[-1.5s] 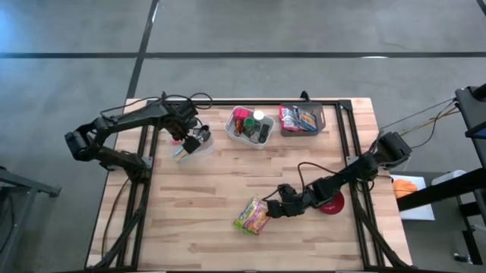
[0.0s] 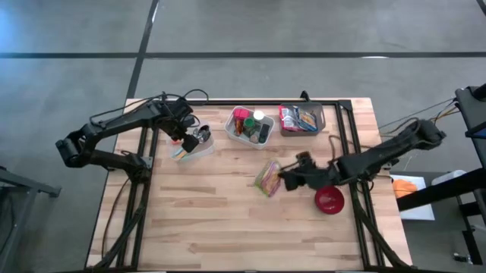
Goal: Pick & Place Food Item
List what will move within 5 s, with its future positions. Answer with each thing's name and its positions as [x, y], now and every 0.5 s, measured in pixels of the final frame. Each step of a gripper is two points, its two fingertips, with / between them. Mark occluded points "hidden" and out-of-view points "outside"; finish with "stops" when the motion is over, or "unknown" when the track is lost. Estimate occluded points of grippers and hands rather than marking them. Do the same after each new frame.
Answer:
green and pink snack bag: [269, 178] [287, 142] [306, 107] [310, 101] [312, 99] [309, 104] [308, 110] [308, 116] stops
robot's left gripper: [186, 138]/[194, 145] [187, 138]/[195, 144] [187, 138]/[196, 143] [187, 138]/[196, 143] [187, 138]/[196, 143] [188, 139]/[197, 143] [188, 139]/[197, 144] [192, 139]/[201, 144] [199, 134]/[201, 142] [197, 149]/[197, 160] [194, 147]/[195, 159]
robot's right gripper: [277, 178]/[277, 178] [294, 133]/[294, 133] [311, 106]/[312, 106] [317, 102]/[317, 102] [324, 95]/[324, 95] [313, 102]/[313, 102] [304, 117]/[304, 117] [301, 127]/[306, 123] [303, 126]/[313, 120] [302, 150]/[310, 138] [312, 163]/[312, 148]

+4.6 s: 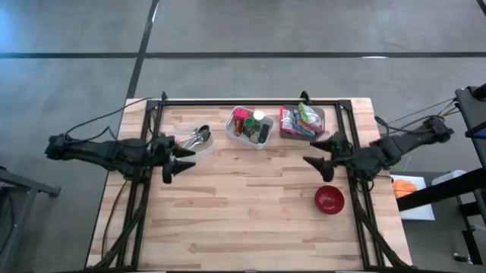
robot's right gripper: [302, 157]/[309, 143] [313, 164]/[312, 150] [312, 171]/[308, 157] [310, 172]/[307, 157] stops

